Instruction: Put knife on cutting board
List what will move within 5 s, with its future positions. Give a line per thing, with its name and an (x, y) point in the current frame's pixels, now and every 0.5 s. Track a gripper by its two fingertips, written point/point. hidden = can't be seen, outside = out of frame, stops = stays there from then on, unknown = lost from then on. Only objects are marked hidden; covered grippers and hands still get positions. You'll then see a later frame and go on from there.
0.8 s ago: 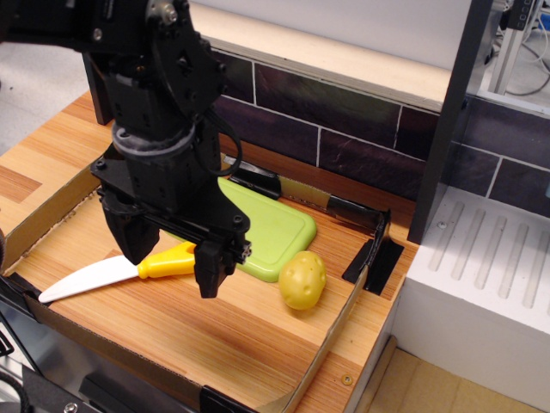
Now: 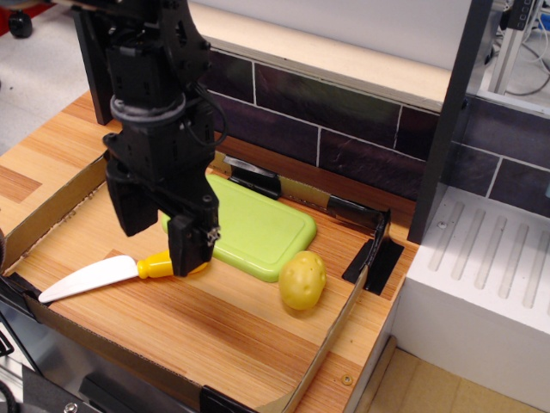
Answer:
white toy knife with yellow handle: (128, 270) (128, 270) (128, 270) (128, 270) (125, 270) (124, 272) (149, 256) (180, 234) (202, 215) (205, 221) (207, 225)
black robot gripper: (133, 234)/(182, 274) (135, 220)/(170, 259) (140, 242)/(171, 283) (148, 257)/(177, 295) (155, 257)/(176, 287) (160, 261)/(176, 287) (186, 245)/(203, 269) (218, 222)/(237, 245) (242, 206)/(260, 228) (246, 219)/(258, 244) (248, 225)/(253, 252)

